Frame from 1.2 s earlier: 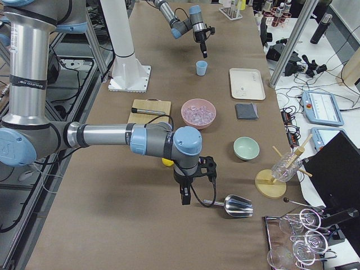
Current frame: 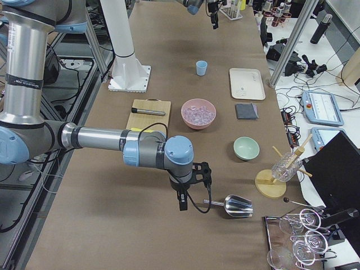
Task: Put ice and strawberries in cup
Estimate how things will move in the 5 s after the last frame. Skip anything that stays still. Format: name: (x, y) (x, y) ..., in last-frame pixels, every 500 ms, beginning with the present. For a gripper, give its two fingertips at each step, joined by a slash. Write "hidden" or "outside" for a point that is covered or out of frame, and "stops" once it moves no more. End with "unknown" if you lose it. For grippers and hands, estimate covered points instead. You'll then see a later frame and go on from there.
robot's left gripper: (219, 21)/(216, 23) (221, 1)/(217, 5) outside outside outside stops

